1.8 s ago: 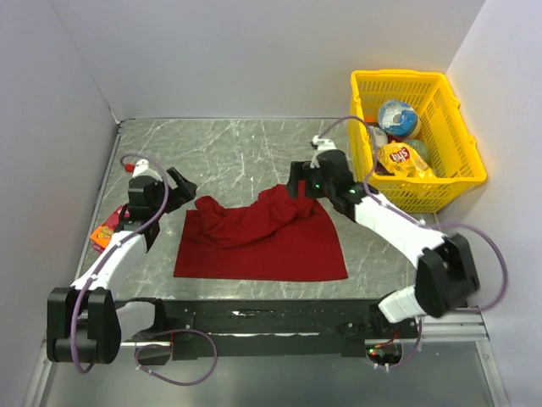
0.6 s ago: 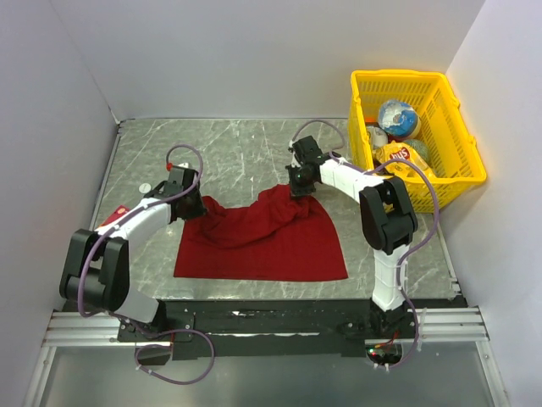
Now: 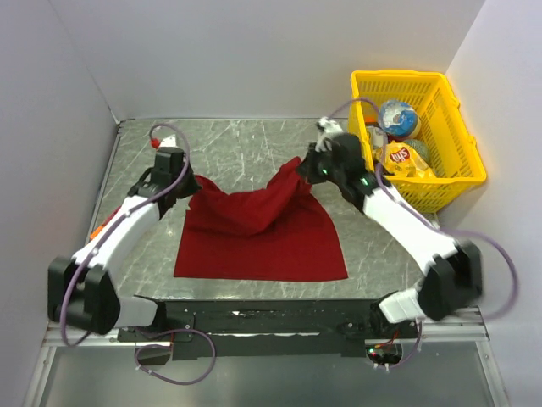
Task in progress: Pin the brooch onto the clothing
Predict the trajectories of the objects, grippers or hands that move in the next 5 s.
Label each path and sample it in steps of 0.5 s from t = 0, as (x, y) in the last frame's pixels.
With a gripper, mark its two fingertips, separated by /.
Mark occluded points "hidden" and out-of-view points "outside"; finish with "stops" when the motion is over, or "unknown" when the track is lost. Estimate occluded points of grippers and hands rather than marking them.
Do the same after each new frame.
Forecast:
red t-shirt: (261, 231) (259, 242) stops
robot's left gripper: (198, 184)/(198, 184) (172, 232)/(194, 216) (160, 233)/(181, 213) (176, 235)/(176, 235) (169, 219)/(169, 219) (161, 211)/(161, 211) (155, 215)/(155, 215) (154, 213)/(154, 213) stops
robot's right gripper: (297, 170)/(297, 170) (306, 239)/(319, 239) (309, 188)/(322, 190) (309, 206)/(321, 207) (303, 214)/(303, 214) (301, 204)/(308, 205) (301, 212)/(308, 211) (306, 200)/(306, 200) (293, 197)/(311, 195) (296, 211)/(301, 210) (301, 211)/(301, 211)

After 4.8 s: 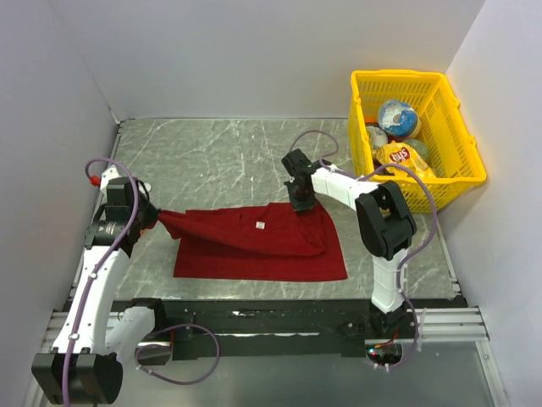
robot's left gripper: (153, 210)/(153, 210) (153, 209)/(153, 209) (142, 184)/(142, 184) (156, 214)/(156, 214) (158, 212)/(158, 212) (158, 212)/(158, 212) (158, 212)/(158, 212) (158, 212)/(158, 212) (159, 211)/(159, 211) (159, 210)/(159, 210) (158, 207)/(158, 207)
robot's right gripper: (299, 213)/(299, 213) (309, 185)/(309, 185) (337, 161)/(337, 161) (313, 199)/(334, 198) (298, 222)/(315, 220) (307, 217)/(307, 217) (316, 195)/(316, 195) (317, 205)/(328, 205) (311, 212)/(322, 212) (318, 208)/(318, 208) (327, 184)/(327, 184)

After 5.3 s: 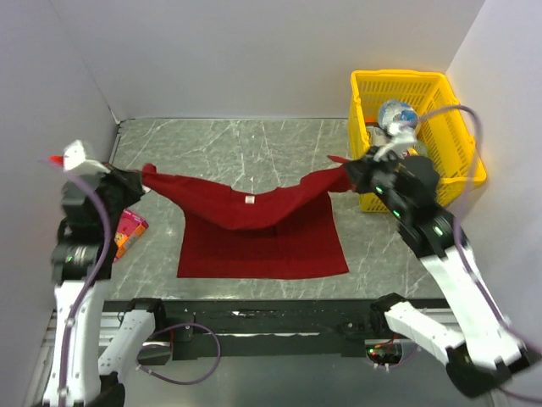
red t-shirt: (257, 226) (190, 250) (262, 243) (254, 239) (254, 235) (256, 242) (257, 243) (257, 243) (257, 243) (257, 243) (260, 220)
robot's left gripper: (138, 172)/(138, 172) (45, 189)/(45, 189) (102, 129)/(102, 129) (164, 143)/(164, 143) (164, 144)/(164, 144) (165, 173)/(170, 169) (169, 165)/(177, 159) (204, 179)/(223, 172) (213, 185)/(230, 182) (219, 184)/(219, 184) (217, 134)/(217, 134)
robot's right gripper: (345, 162)/(345, 162) (381, 181)/(381, 181) (401, 137)/(401, 137) (329, 140)/(329, 140) (334, 130)/(334, 130) (338, 150)/(340, 150) (313, 139)/(328, 138) (285, 186)/(301, 184) (278, 186)/(293, 182) (286, 187)/(286, 187) (286, 137)/(286, 137)

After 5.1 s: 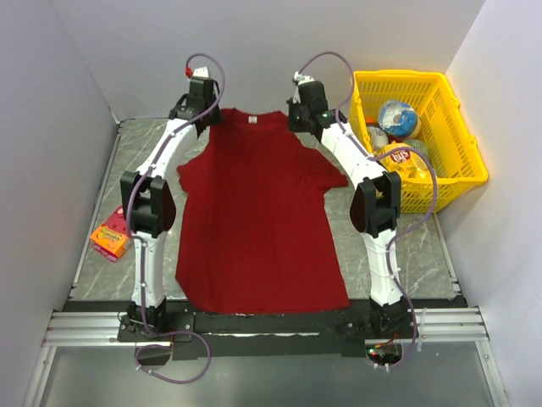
red t-shirt: (261, 216) (261, 225) (261, 225) (261, 225) (262, 230) (263, 236) stops
robot's left gripper: (215, 119)/(215, 119) (188, 161)/(212, 154) (204, 220)/(204, 220) (205, 236)/(205, 236) (214, 252)/(214, 252) (207, 279)/(207, 279) (193, 219)/(218, 203) (139, 182)/(159, 166) (137, 191)/(153, 179) (144, 186)/(150, 183) (149, 182)/(149, 182)
robot's right gripper: (289, 126)/(289, 126) (286, 147)/(309, 145) (295, 211)/(295, 211) (303, 241)/(303, 241) (308, 263)/(308, 263) (311, 271)/(311, 271) (300, 237)/(300, 237) (287, 216)/(287, 216) (289, 215)/(289, 215) stops

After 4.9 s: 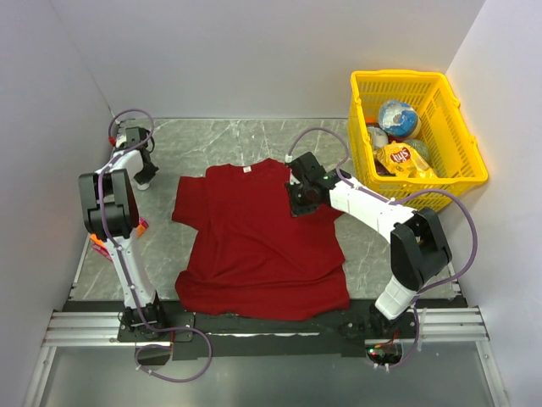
round white brooch: (142, 185) (162, 189) (163, 189) (163, 189) (163, 189) (163, 187) (176, 180) (216, 179) (233, 178) (243, 180) (249, 181)
robot's left gripper: (148, 182)/(148, 182) (174, 186)/(174, 186) (168, 172)/(172, 170) (154, 185)/(159, 182) (160, 187)/(164, 184) (162, 183)/(162, 183) (173, 170)/(173, 170) (220, 173)/(220, 173) (238, 171)/(238, 171) (243, 173)/(243, 173) (237, 174)/(250, 172)
robot's right gripper: (292, 215)/(292, 215) (284, 213)/(288, 212) (275, 211)/(283, 208) (274, 212)/(282, 209) (273, 213)/(282, 210) (274, 213)/(282, 210) (264, 212)/(279, 206) (242, 191)/(254, 189) (236, 183)/(248, 184) (243, 181)/(250, 182) (246, 183)/(246, 183)

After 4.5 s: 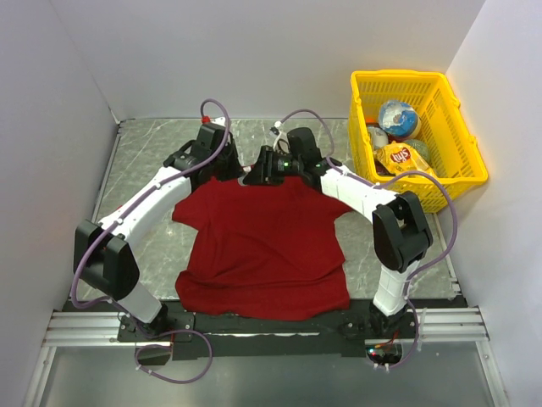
round white brooch: (244, 180) (249, 181) (254, 182) (256, 183) (254, 187) (252, 183) stops
robot's left gripper: (244, 173)/(244, 173) (233, 174)/(252, 170) (225, 172)/(239, 171) (239, 180)/(245, 185) (250, 185)/(253, 187) stops
robot's right gripper: (244, 181)/(250, 182) (246, 183)/(246, 183) (254, 186)/(254, 186) (256, 187)/(256, 187) (254, 191)/(254, 191) (256, 189)/(255, 181) (256, 181)/(256, 180) stops

